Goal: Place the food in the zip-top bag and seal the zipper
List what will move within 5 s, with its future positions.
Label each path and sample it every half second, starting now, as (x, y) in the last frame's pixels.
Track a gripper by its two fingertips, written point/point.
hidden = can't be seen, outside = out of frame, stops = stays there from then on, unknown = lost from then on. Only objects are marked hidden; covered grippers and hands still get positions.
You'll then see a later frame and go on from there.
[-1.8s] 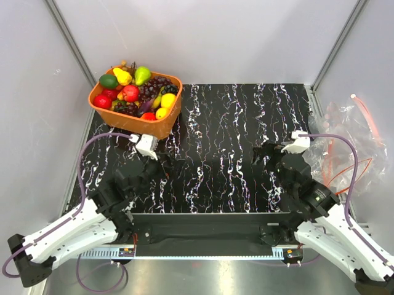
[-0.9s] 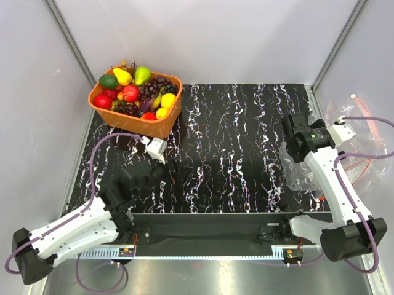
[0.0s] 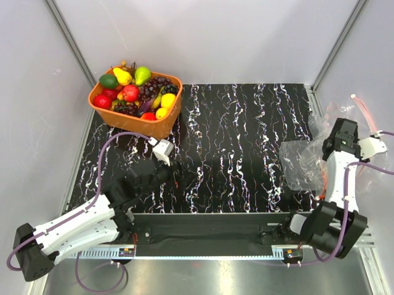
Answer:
clear zip-top bag with orange zipper: (326, 163) (290, 140) (253, 127) (221, 132) (220, 137) (217, 139) (214, 142) (213, 142) (212, 139) (220, 140) (227, 151)
robot's left gripper: (181, 166)/(197, 174) (180, 167)/(197, 174) (176, 158)/(195, 165) (185, 155)/(202, 163) (195, 142)/(213, 152) (205, 144)/(207, 145) (204, 145)/(204, 145) (203, 143)/(203, 143) (203, 143)/(203, 143) (205, 142)/(205, 142) (212, 148)/(212, 148)
robot's right gripper: (345, 161)/(348, 168) (317, 133)/(317, 133) (234, 127)/(234, 127) (219, 125)/(219, 125) (214, 124)/(214, 124) (209, 127)/(209, 127) (204, 128)/(214, 131) (217, 136)/(230, 138) (216, 142)/(226, 143) (231, 142)/(231, 142) (229, 145)/(229, 145)

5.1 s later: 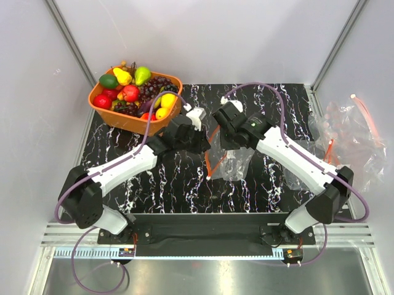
clear zip-top bag with orange zipper: (229, 155) (226, 143) (224, 142) (223, 143) (223, 143) (223, 143) (223, 143) (223, 143) (223, 143) (221, 142) (212, 139)
bunch of dark red grapes: (153, 88) (153, 88) (153, 88) (153, 88) (153, 88) (153, 88) (153, 88) (150, 94) (148, 100) (168, 105) (192, 114)
robot's left gripper: (207, 146)/(210, 147) (187, 132)/(205, 135) (155, 104)/(176, 102) (129, 92)/(150, 90) (138, 104)/(149, 103) (143, 105)/(149, 104) (145, 102)/(145, 102) (144, 101)/(144, 101) (144, 91)/(144, 91) (164, 92)/(164, 92) (193, 102)/(193, 102)
robot's right gripper: (226, 146)/(226, 146) (224, 134)/(224, 134) (220, 135)/(220, 135) (219, 136)/(219, 136) (218, 137)/(218, 137) (218, 137)/(218, 137) (218, 137)/(218, 137) (218, 137)/(218, 137) (217, 136)/(217, 136) (216, 135)/(216, 135) (212, 133)/(212, 133)

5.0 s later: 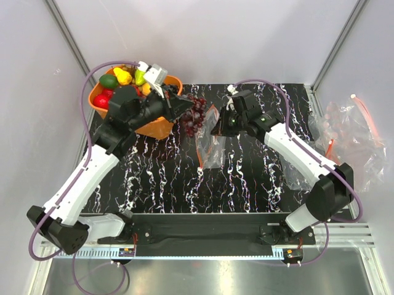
clear zip-top bag with orange zipper: (211, 139) (209, 137) (212, 139) (212, 135) (223, 141) (228, 143) (214, 144) (209, 147) (198, 147) (200, 146) (205, 145)
bunch of dark red grapes: (193, 114) (205, 120) (209, 126) (213, 127) (211, 133) (211, 136) (207, 137) (204, 137) (202, 140) (205, 142) (209, 145)
robot's left gripper: (193, 102)/(193, 102) (208, 107)/(208, 107) (214, 112)/(214, 112) (215, 114)/(215, 114) (210, 122)/(210, 122) (212, 128)/(212, 128) (216, 130)/(216, 130) (205, 124)/(205, 124) (206, 128)/(206, 128) (205, 134)/(205, 134) (210, 141)/(210, 141)
robot's right gripper: (212, 133)/(212, 133) (213, 133)/(213, 133) (216, 131)/(216, 131) (220, 131)/(220, 131) (221, 130)/(221, 130) (221, 129)/(221, 129) (219, 141)/(219, 141) (209, 131)/(209, 131) (207, 143)/(207, 143) (213, 143)/(213, 143) (220, 140)/(220, 140)

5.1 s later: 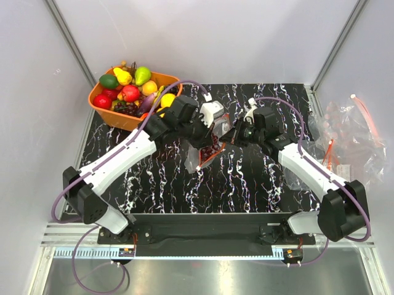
clear zip-top bag with orange zipper: (207, 144) (209, 144) (209, 143) (210, 141) (212, 141) (217, 142) (225, 145) (225, 149) stops
bunch of dark red grapes: (210, 146) (209, 148) (209, 148) (209, 147) (211, 145) (216, 147) (226, 157) (233, 166) stops
robot's left gripper: (212, 143)/(212, 143) (206, 138)/(211, 142) (197, 123)/(211, 133) (205, 132)/(206, 133) (207, 130)/(207, 130) (208, 130)/(208, 130) (215, 131)/(215, 131) (170, 115)/(190, 119) (124, 98)/(146, 95) (119, 98)/(139, 96) (127, 96)/(138, 94)
robot's right gripper: (221, 139)/(221, 139) (221, 140)/(221, 140) (222, 140)/(222, 140) (222, 136)/(222, 136) (223, 134)/(230, 135) (228, 144)/(228, 144) (235, 131)/(235, 131) (225, 135)/(225, 135) (222, 134)/(222, 134) (219, 135)/(219, 135) (218, 135)/(218, 135)

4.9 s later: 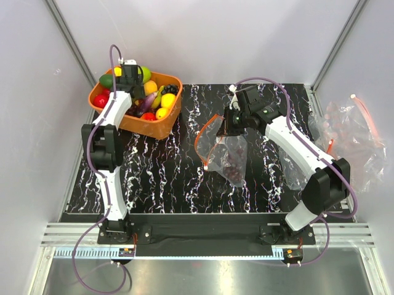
red apple: hidden hidden (148, 93) (186, 107) (206, 135) (216, 147) (223, 155) (223, 156) (221, 157) stops
yellow pear: (122, 75) (123, 77) hidden (127, 96) (127, 96) (127, 96) (127, 96) hidden (127, 96) stops
dark green avocado: (108, 81) (110, 81) hidden (116, 86) (116, 86) (116, 86) (116, 86) (116, 86) hidden (116, 86) (116, 86)
robot's left gripper: (127, 96)/(138, 95) (129, 97)/(140, 96) (141, 97)/(151, 96) (179, 109)/(187, 110) (200, 137)/(207, 140) (210, 144)/(218, 147) (194, 128)/(213, 136) (137, 92)/(160, 91) (124, 78)/(144, 77) (131, 76)/(151, 76) (137, 76)/(151, 76)
robot's right gripper: (218, 135)/(218, 135) (218, 135)/(218, 135) (218, 135)/(218, 135) (218, 134)/(218, 134) (220, 134)/(220, 134) (228, 135)/(228, 135) (232, 136)/(232, 136) (233, 138)/(233, 138) (230, 138)/(230, 138) stops

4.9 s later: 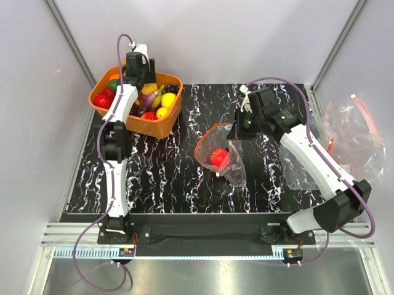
robot's left gripper: (138, 76)/(151, 76) (134, 80)/(149, 79) (138, 85)/(152, 82) (148, 100)/(161, 97) (149, 104)/(166, 101) (150, 107)/(167, 104) (138, 98)/(159, 95) (151, 94)/(172, 94) (147, 97)/(167, 97) (149, 103)/(164, 103) (158, 100)/(173, 99)
robot's right gripper: (228, 138)/(228, 138) (228, 138)/(228, 138) (228, 141)/(228, 141) (228, 144)/(228, 144) stops

